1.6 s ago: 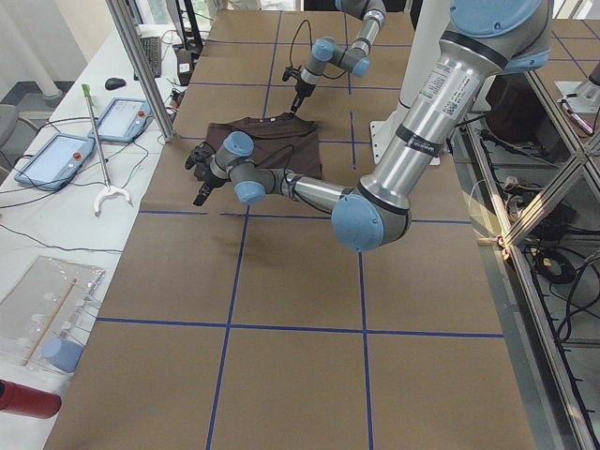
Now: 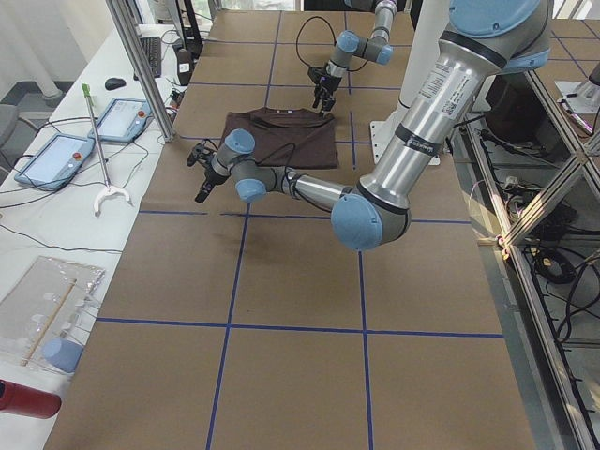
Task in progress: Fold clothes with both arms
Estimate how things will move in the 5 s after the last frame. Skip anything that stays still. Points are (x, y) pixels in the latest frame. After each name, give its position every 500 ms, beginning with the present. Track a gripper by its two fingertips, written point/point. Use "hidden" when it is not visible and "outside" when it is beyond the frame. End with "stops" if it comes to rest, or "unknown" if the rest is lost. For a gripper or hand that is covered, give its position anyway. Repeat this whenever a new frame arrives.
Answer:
robot's left gripper: (197, 201)/(208, 184) (198, 201)/(208, 184) (198, 202)/(208, 184) (198, 202)/(209, 185) (199, 202)/(209, 185) (199, 202)/(210, 185) (201, 196)/(211, 179) (242, 173)/(248, 152) (304, 158)/(301, 141) (331, 158)/(326, 145) (337, 160)/(332, 149)
robot's right gripper: (320, 118)/(314, 110) (322, 123)/(317, 117) (325, 123)/(322, 120) (322, 120)/(322, 120) (323, 110)/(323, 110) (328, 109)/(328, 109) (327, 108)/(324, 101) (314, 91)/(312, 86) (307, 86)/(306, 82) stops

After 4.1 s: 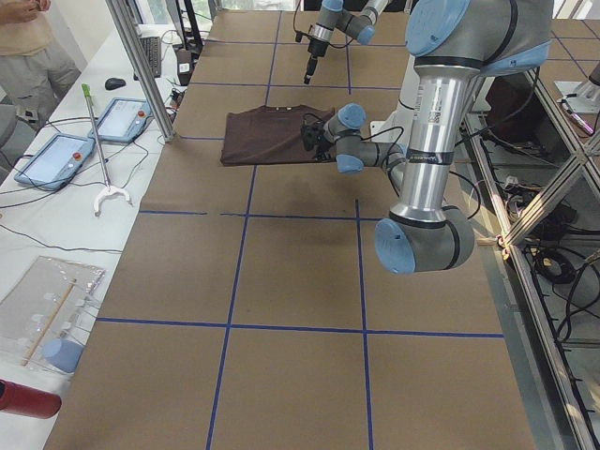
robot's left gripper: (314, 158)/(310, 142) (334, 158)/(329, 146) (337, 160)/(332, 149) (336, 161)/(332, 151) (336, 159)/(333, 153) (337, 154)/(337, 154) (338, 153)/(338, 152) (338, 151)/(338, 150) (338, 149)/(338, 148) stops
robot's right gripper: (306, 85)/(306, 81) (304, 85)/(304, 81) (304, 85)/(304, 81) (304, 85)/(304, 81) (304, 85)/(304, 81) (303, 85)/(304, 81) (302, 94)/(307, 90) (310, 107)/(315, 101) (313, 112)/(317, 106) stops

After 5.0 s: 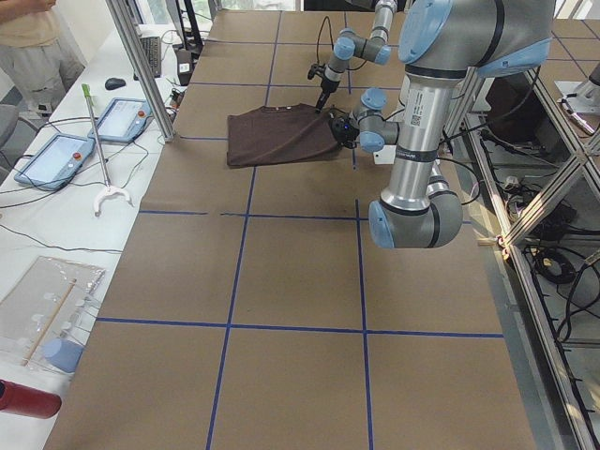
dark brown T-shirt: (284, 135) (284, 135) (284, 135) (284, 134) (283, 133) (296, 130) (302, 132) (300, 136) (299, 141) stops
robot's left gripper: (339, 144)/(339, 144) (339, 144)/(339, 144) (339, 144)/(339, 144) (339, 144)/(339, 144) (336, 131)/(336, 131) (340, 110)/(340, 110) (341, 108)/(341, 108) (314, 113)/(314, 113) (293, 129)/(293, 128) (283, 146)/(283, 146) (281, 154)/(281, 154)
robot's right gripper: (317, 114)/(321, 107) (319, 114)/(323, 107) (320, 114)/(323, 109) (322, 113)/(322, 113) (323, 107)/(323, 107) (335, 92)/(336, 92) (342, 88)/(342, 87) (327, 94)/(328, 94) (306, 102)/(307, 102) (291, 114)/(291, 114) (289, 116)/(290, 116)

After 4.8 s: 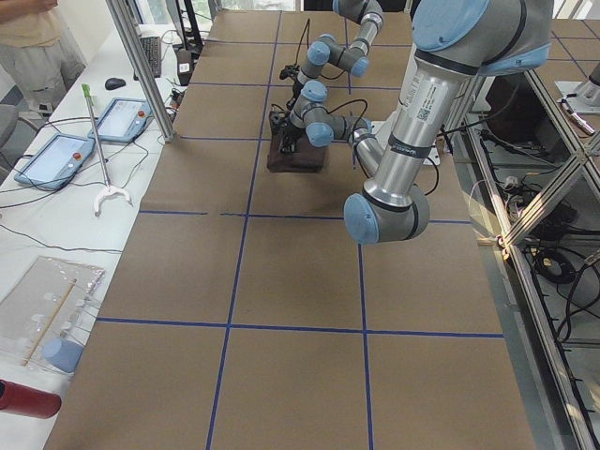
robot's left gripper: (282, 153)/(281, 153) (281, 154)/(281, 154) (281, 155)/(281, 148) (276, 154)/(278, 137) stops
robot's right gripper: (289, 116)/(290, 116) (288, 116)/(289, 115) (286, 116)/(289, 113) (289, 119)/(295, 109) (297, 132)/(299, 119) (299, 136)/(300, 122) (300, 137)/(302, 124) (301, 138)/(304, 125) (294, 135)/(296, 121) (276, 130)/(280, 116) (253, 124)/(259, 112)

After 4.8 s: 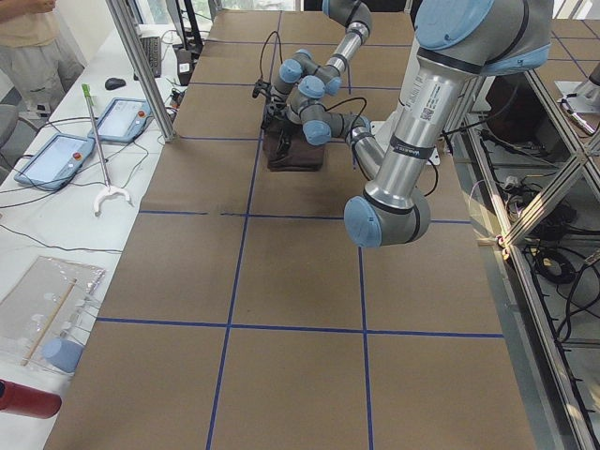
robot's left gripper: (278, 154)/(280, 136) (279, 158)/(280, 140) (277, 165)/(278, 149) (281, 166)/(283, 150) (287, 169)/(289, 153) (275, 171)/(277, 156) (254, 176)/(256, 161) (238, 169)/(242, 154) stops
robot's right gripper: (259, 128)/(264, 115) (247, 115)/(253, 103) (252, 106)/(258, 94) (253, 105)/(259, 93) (253, 105)/(259, 93) (253, 105)/(259, 93) (254, 105)/(259, 94) (264, 114)/(269, 103) (282, 132)/(288, 120) (289, 138)/(295, 126) (288, 139)/(294, 127)

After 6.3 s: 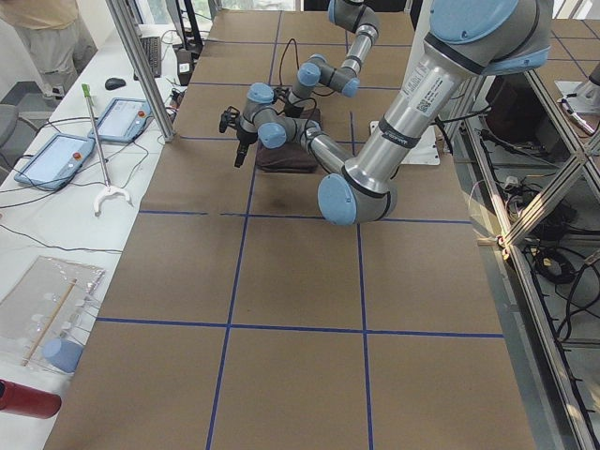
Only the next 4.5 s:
robot's left gripper: (237, 167)/(242, 151) (239, 167)/(244, 151) (241, 164)/(246, 148) (254, 173)/(260, 155) (254, 195)/(266, 178) (239, 261)/(254, 239) (254, 310)/(265, 280) (267, 327)/(277, 294) (264, 328)/(275, 295) (261, 333)/(273, 300)
robot's right gripper: (280, 139)/(286, 128) (259, 127)/(266, 115) (246, 117)/(252, 105) (257, 84)/(260, 73) (274, 36)/(272, 25) (300, 14)/(298, 4) (309, 13)/(309, 4) stops

